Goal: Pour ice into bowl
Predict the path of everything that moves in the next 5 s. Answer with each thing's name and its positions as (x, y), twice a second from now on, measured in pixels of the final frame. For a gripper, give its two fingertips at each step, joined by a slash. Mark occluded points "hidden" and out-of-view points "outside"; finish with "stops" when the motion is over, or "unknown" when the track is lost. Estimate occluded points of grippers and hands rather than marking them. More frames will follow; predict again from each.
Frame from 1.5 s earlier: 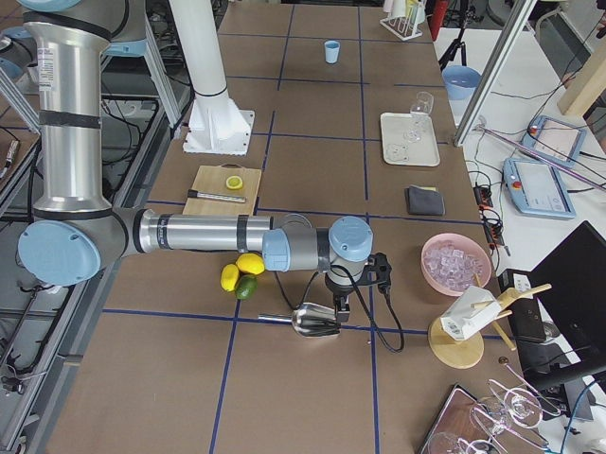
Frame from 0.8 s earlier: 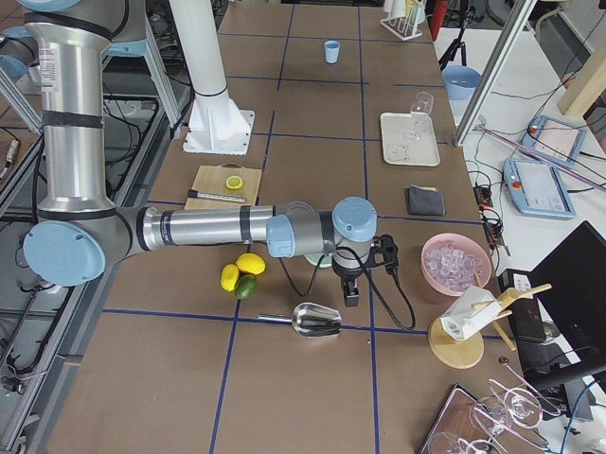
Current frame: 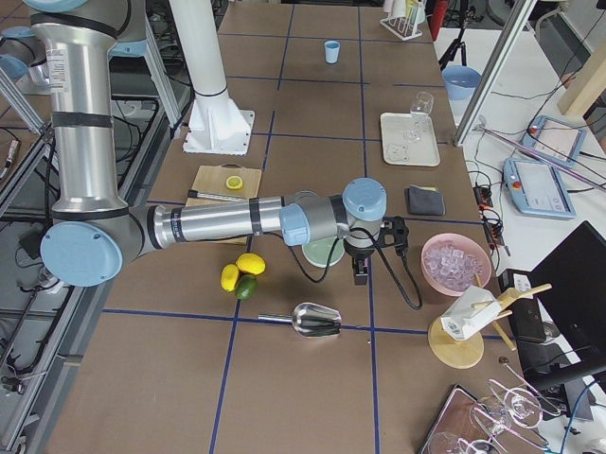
pale green bowl: (323, 250) (323, 250) (323, 250) (325, 245) (325, 239) (327, 229) (338, 179) (347, 136) (343, 120) (337, 112) (331, 109)
robot's left gripper: outside outside outside outside outside (343, 2)/(341, 11) (333, 14)/(332, 23) (326, 34)/(327, 43) (328, 45)/(328, 54) (331, 50)/(332, 60) (332, 50)/(333, 60)
robot's right gripper: (356, 246)/(358, 277) (345, 241)/(345, 270) (329, 251)/(327, 278) (323, 255)/(320, 281) (323, 262)/(322, 267) (325, 246)/(325, 248) (341, 188)/(341, 189) (342, 145)/(341, 146) (335, 127)/(335, 128) (332, 125)/(332, 126) (328, 122)/(328, 123)

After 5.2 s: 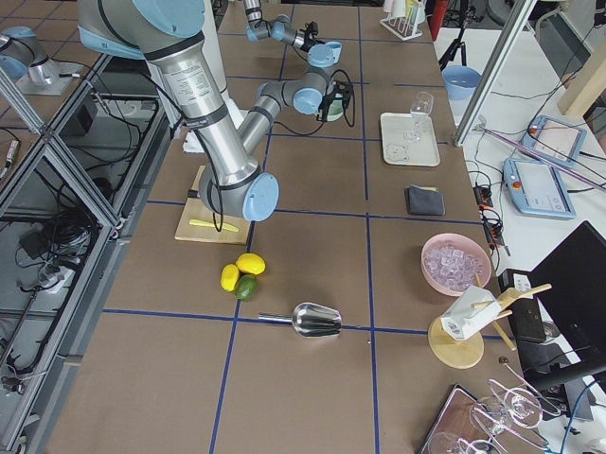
light blue cup: (332, 52) (338, 44) (343, 37) (346, 34) (349, 32) (349, 40) (344, 47) (338, 54) stops
robot's left gripper: (332, 51)/(333, 60) (338, 48)/(338, 55) (345, 38)/(345, 45) (349, 32)/(349, 41) (352, 29)/(351, 40) (354, 36)/(352, 49) (348, 52)/(345, 66) (344, 50)/(342, 65) (340, 50)/(338, 63) (340, 49)/(338, 59) (340, 50)/(337, 57)
robot's right gripper: (326, 121)/(325, 121) (325, 116)/(325, 117) (327, 111)/(327, 112) (325, 109)/(325, 112) (331, 93)/(328, 107) (336, 106)/(333, 123) (338, 112)/(335, 129) stops

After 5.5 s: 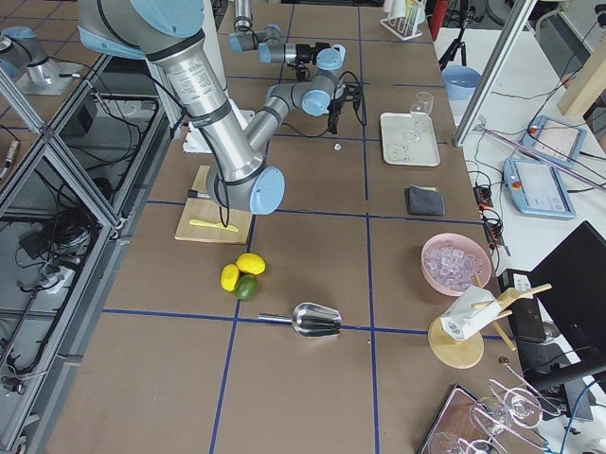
light blue cup: (336, 55) (336, 55) (335, 54) (334, 54) (334, 50) (333, 45) (334, 40) (339, 34) (342, 31) (342, 33) (339, 38)
robot's left gripper: (339, 51)/(337, 58) (339, 50)/(337, 58) (339, 46)/(337, 57) (337, 51)/(332, 63) (334, 50)/(327, 64) (333, 44)/(328, 57) (337, 35)/(334, 47) (340, 30)/(338, 41) (342, 31)/(342, 40) stops
robot's right gripper: (338, 115)/(335, 133) (338, 114)/(334, 132) (337, 113)/(334, 131) (337, 113)/(334, 131) (337, 111)/(334, 130) (334, 106)/(331, 124) (333, 100)/(329, 117) (329, 98)/(327, 113) (326, 102)/(324, 114) (325, 106)/(325, 107) (328, 103)/(328, 104)

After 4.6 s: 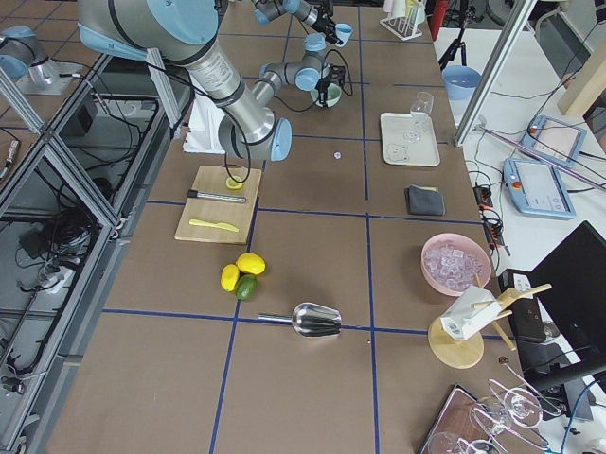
light blue cup: (342, 34) (338, 39) (336, 46) (335, 51) stops
pale green bowl: (326, 94) (332, 95) (337, 100) (339, 107) (338, 111) (332, 125) (328, 154) (326, 186) (324, 213) (321, 230) (318, 244)
robot's left gripper: (342, 34)/(342, 43) (339, 38)/(341, 45) (335, 44)/(337, 51) (335, 50)/(337, 58) (334, 50)/(337, 58) (334, 43)/(337, 52) (336, 27)/(338, 37) (348, 14)/(348, 27) (355, 10)/(354, 23) (357, 10)/(356, 23) (362, 3)/(359, 17)
robot's right gripper: (325, 105)/(325, 105) (329, 104)/(329, 105) (335, 112)/(335, 113) (337, 119)/(337, 120) (338, 122)/(338, 123) (330, 138)/(330, 139) (323, 160)/(323, 161) (324, 196)/(324, 197) (323, 238)/(323, 239) (318, 260)/(318, 270) (319, 273)/(325, 299)

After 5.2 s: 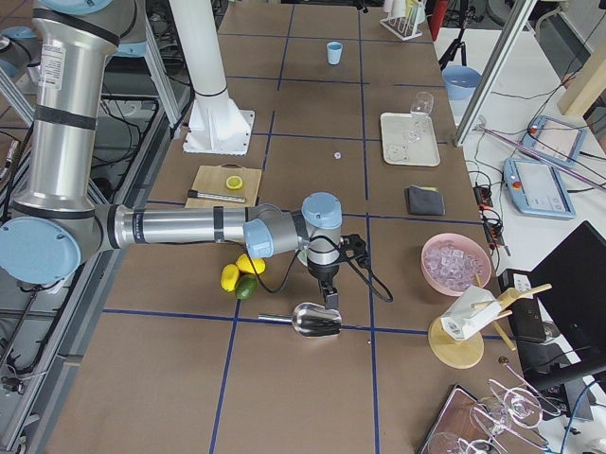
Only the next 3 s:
robot's left gripper: outside/(364, 14) outside/(363, 6) outside outside stops
robot's right gripper: (320, 279)/(328, 306) (319, 276)/(329, 308) (315, 276)/(320, 310) (317, 277)/(318, 311) (317, 277)/(318, 312) (319, 281)/(321, 316) (322, 287)/(325, 321)

